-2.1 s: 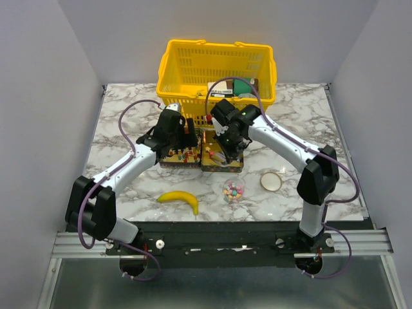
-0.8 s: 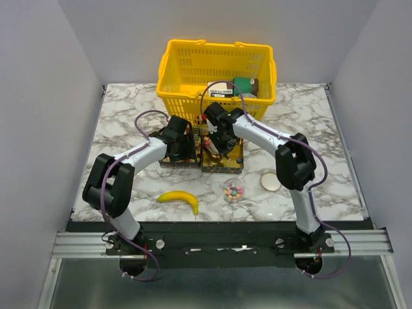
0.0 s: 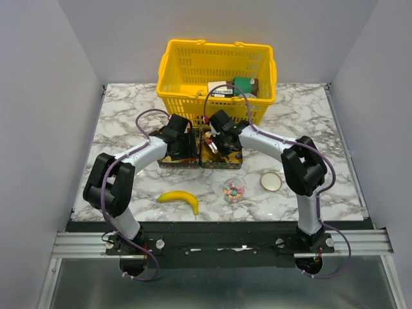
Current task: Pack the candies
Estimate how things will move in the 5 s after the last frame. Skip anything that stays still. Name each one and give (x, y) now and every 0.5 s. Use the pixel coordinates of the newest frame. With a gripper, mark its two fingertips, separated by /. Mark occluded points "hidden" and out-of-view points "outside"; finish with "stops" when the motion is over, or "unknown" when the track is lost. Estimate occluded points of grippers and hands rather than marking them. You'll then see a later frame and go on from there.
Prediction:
metal scoop: (214, 147) (215, 137) (231, 158) (240, 174) (239, 183) (238, 191) (236, 179) (235, 165) (237, 158) (238, 158) (240, 159)
gold tin of lollipops: (180, 148) (180, 148) (180, 148) (181, 148) (181, 148) (181, 148) (180, 148) (180, 148) (190, 148) (209, 147) (210, 148)
gold tin for pastel candies: (221, 149) (221, 149) (221, 149) (221, 149) (221, 149) (221, 149) (221, 149) (221, 149) (232, 148) (252, 148) (252, 148)
robot's left gripper: (184, 159)/(197, 157) (182, 149)/(197, 146) (170, 143)/(187, 139) (169, 142)/(186, 139) (168, 142)/(186, 139) (168, 142)/(186, 138) (156, 145)/(174, 139) (149, 151)/(165, 145) (165, 153)/(174, 151) (189, 159)/(198, 158) (183, 153)/(200, 153)
robot's right gripper: (223, 155)/(224, 154) (226, 150)/(227, 150) (244, 164)/(245, 163) (249, 198)/(250, 197) (246, 204)/(247, 204) (244, 203)/(245, 204) (241, 200)/(242, 201) (240, 174)/(241, 174) (240, 173)/(241, 173) (243, 172)/(244, 172) (245, 173)/(246, 173)

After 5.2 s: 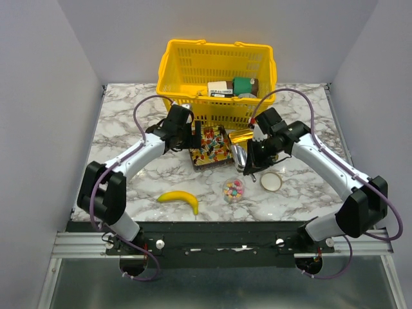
metal scoop: (240, 160) (234, 157) (228, 155) (222, 154) (219, 154) (224, 147) (229, 147) (224, 151) (218, 155) (212, 152) (207, 149)
robot's left gripper: (182, 145)/(200, 145) (199, 136)/(215, 138) (205, 143)/(217, 145) (205, 144)/(218, 146) (178, 131)/(197, 130) (170, 149)/(188, 145) (165, 154)/(181, 147) (167, 147)/(182, 140) (167, 148)/(182, 141) (168, 147)/(182, 140) (171, 145)/(186, 139)
robot's right gripper: (245, 174)/(246, 174) (232, 168)/(233, 167) (232, 162)/(233, 162) (228, 159)/(230, 158) (222, 163)/(223, 163) (235, 149)/(236, 148) (238, 148)/(239, 147) (235, 154)/(236, 153) (232, 158)/(232, 157) (225, 154)/(225, 153) (219, 151)/(220, 150)

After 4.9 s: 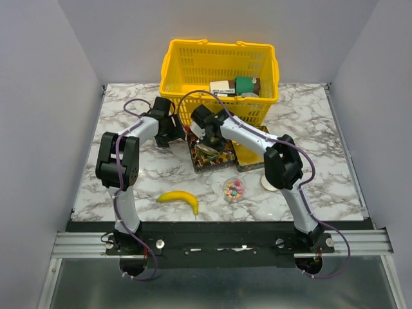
metal scoop: (207, 149) (206, 148) (205, 146) (208, 143) (211, 146) (211, 152) (213, 154) (216, 154) (217, 152) (219, 150) (220, 150)
robot's left gripper: (170, 145)/(184, 139) (172, 145)/(186, 139) (171, 151)/(187, 145) (168, 146)/(185, 139) (184, 140)/(199, 136) (193, 142)/(207, 139) (201, 149)/(212, 148) (209, 152)/(210, 152) (208, 148)/(208, 148) (208, 147)/(208, 147) (206, 147)/(211, 140)
robot's right gripper: (221, 152)/(221, 151) (217, 152)/(217, 151) (219, 153)/(220, 153) (223, 152)/(223, 151) (226, 155)/(226, 154) (224, 161)/(225, 160) (225, 159)/(226, 158) (229, 164)/(230, 163) (232, 166)/(240, 157) (235, 161)/(237, 160) (235, 157)/(235, 157)

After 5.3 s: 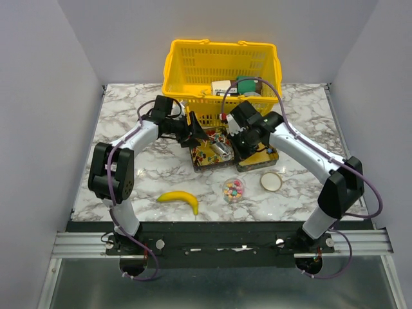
metal scoop: (221, 149) (226, 150) (227, 153) (229, 158) (223, 170) (218, 172) (206, 173) (205, 170) (203, 166) (202, 158) (203, 154)
gold tin of lollipops: (211, 149) (211, 149) (211, 152) (212, 159) (210, 162) (210, 164) (209, 165) (209, 165) (209, 164) (209, 162) (210, 159)
robot's left gripper: (199, 145)/(208, 138) (181, 148)/(193, 144) (189, 153)/(190, 152) (193, 158)/(193, 158) (187, 163)/(193, 162) (189, 165)/(190, 165) (190, 166)/(190, 166) (190, 166)/(190, 166) (190, 165)/(190, 165) (190, 164)/(190, 164) (191, 161)/(191, 161)
robot's right gripper: (237, 161)/(237, 161) (236, 159)/(236, 159) (238, 159)/(239, 159) (245, 165)/(245, 165) (240, 175)/(240, 175) (235, 175)/(235, 175) (221, 179)/(221, 179) (219, 179)/(219, 179) (216, 177)/(216, 177) (215, 171)/(215, 171) (219, 167)/(219, 167)

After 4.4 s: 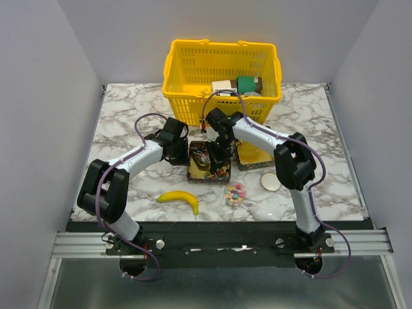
metal scoop: (202, 159) (203, 155) (203, 151) (206, 145) (211, 141) (226, 148) (238, 175) (244, 196) (243, 203) (243, 206) (243, 208)
robot's left gripper: (190, 165)/(190, 165) (191, 162)/(191, 162) (192, 158)/(192, 158) (189, 159)/(195, 158) (182, 156)/(200, 153) (169, 150)/(189, 146) (166, 150)/(186, 148) stops
robot's right gripper: (214, 172)/(215, 172) (219, 168)/(219, 168) (220, 165)/(220, 164) (223, 162)/(223, 162) (225, 160)/(225, 160) (241, 172)/(241, 172) (259, 200)/(259, 200) (262, 219)/(262, 219) (261, 222)/(261, 222) (260, 226)/(260, 226) (257, 224)/(257, 224)

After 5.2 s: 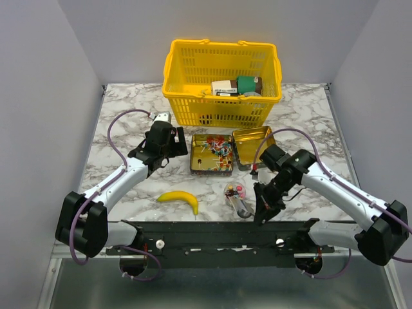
metal scoop: (242, 207) (227, 175) (209, 162) (204, 161) (203, 158) (207, 153) (212, 153) (215, 153) (217, 153) (220, 153) (221, 153)
robot's left gripper: (165, 149)/(185, 146) (166, 149)/(185, 146) (172, 154)/(191, 151) (179, 158)/(194, 155) (186, 163)/(194, 161) (193, 165)/(193, 165) (192, 164)/(192, 164) (191, 164)/(191, 164) (191, 162)/(191, 162) stops
robot's right gripper: (256, 224)/(256, 224) (238, 194)/(238, 194) (211, 175)/(211, 175) (203, 170)/(203, 170) (200, 167)/(200, 167) (204, 161)/(204, 161) (208, 163)/(208, 163) (210, 161)/(210, 161) (213, 162)/(213, 162) (220, 164)/(220, 164) (222, 164)/(222, 164)

